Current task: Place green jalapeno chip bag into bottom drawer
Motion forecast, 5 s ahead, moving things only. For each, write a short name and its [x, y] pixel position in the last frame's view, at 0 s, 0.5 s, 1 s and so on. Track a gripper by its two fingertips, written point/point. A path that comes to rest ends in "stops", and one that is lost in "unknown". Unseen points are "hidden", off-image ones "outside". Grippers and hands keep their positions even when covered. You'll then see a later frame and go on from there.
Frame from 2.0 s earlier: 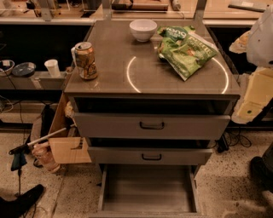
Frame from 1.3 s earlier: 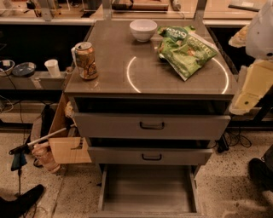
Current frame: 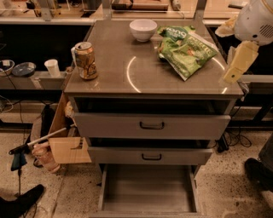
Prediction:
robot gripper: [224, 84]/[217, 33] [217, 76]/[213, 28] [214, 70]/[212, 24] [214, 69]/[213, 25] [212, 69]/[212, 29] [207, 70]/[209, 33] [199, 71]/[201, 36] [198, 68]/[203, 32] [197, 65]/[205, 27] [193, 68]/[202, 31] [190, 71]/[199, 37]

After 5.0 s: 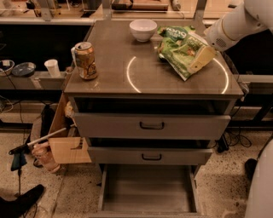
green jalapeno chip bag: [189, 55] [189, 55] [189, 55] [188, 55] [188, 56] [186, 56] [183, 55] [183, 54] [183, 50] [184, 45] [186, 40]
robot gripper: [190, 71]/[199, 37] [184, 71]/[191, 38] [176, 72]/[183, 39] [171, 72]/[179, 42] [171, 68]/[177, 44] [172, 65]/[175, 47] [172, 61]/[174, 51] [173, 59]/[174, 52] [172, 54]/[173, 47] [172, 47]/[173, 41] [176, 42]/[177, 36]

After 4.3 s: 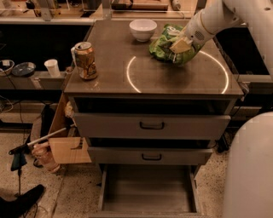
green jalapeno chip bag: [183, 46] [185, 42] [188, 37] [192, 34] [200, 37] [205, 41] [210, 50] [210, 51] [216, 58] [223, 72] [227, 95]
robot gripper: [171, 49]/[172, 43] [175, 44]/[176, 38] [178, 38]/[179, 33] [183, 34]/[184, 29] [193, 36]/[194, 31] [199, 41]/[200, 35] [203, 51]/[204, 43] [204, 52]/[205, 44] [210, 59]/[211, 51] [218, 74]/[218, 64] [220, 98]/[219, 87]

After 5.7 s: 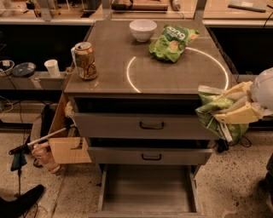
green jalapeno chip bag: [221, 114] [219, 118] [214, 127] [208, 139] [202, 150] [196, 155] [190, 159] [185, 164] [182, 167] [180, 169] [177, 170]
robot gripper: [214, 117]/[213, 105] [212, 121]/[211, 109] [207, 130]/[206, 119] [201, 142]/[201, 131] [195, 153]/[195, 143] [188, 158]/[190, 148] [183, 162]/[185, 152] [179, 167]/[181, 157] [175, 170]/[177, 160] [172, 172]/[175, 162] [170, 174]/[172, 164]

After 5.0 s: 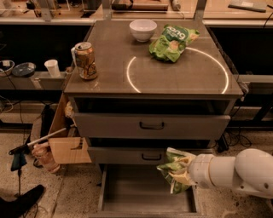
green jalapeno chip bag: [177, 170] [174, 173] [172, 175] [172, 176] [172, 179] [173, 182] [173, 186] [173, 190] [172, 192] [170, 190] [166, 187]
robot gripper: [170, 174]/[172, 164] [166, 177]/[169, 168] [164, 178]/[167, 170] [164, 180]/[167, 172] [164, 183]/[167, 175] [164, 186]/[168, 178] [165, 190]/[168, 182] [164, 193]/[167, 185] [163, 194]/[166, 187] [161, 192]/[164, 185] [157, 190]/[160, 183]

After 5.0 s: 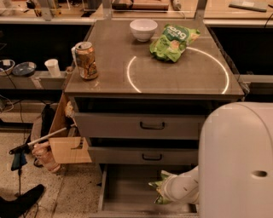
green jalapeno chip bag: [166, 187] [164, 186] [162, 188] [161, 186] [161, 184] [160, 183] [160, 183] [160, 187] [160, 189] [159, 193] [159, 194]
robot gripper: [157, 190]/[160, 183] [155, 189]/[158, 182] [154, 190]/[157, 184] [153, 189]/[156, 182] [153, 187]/[156, 180] [153, 186]/[156, 180] [154, 186]/[156, 179] [153, 189]/[155, 183] [152, 192]/[155, 186] [152, 195]/[155, 188] [151, 197]/[155, 189]

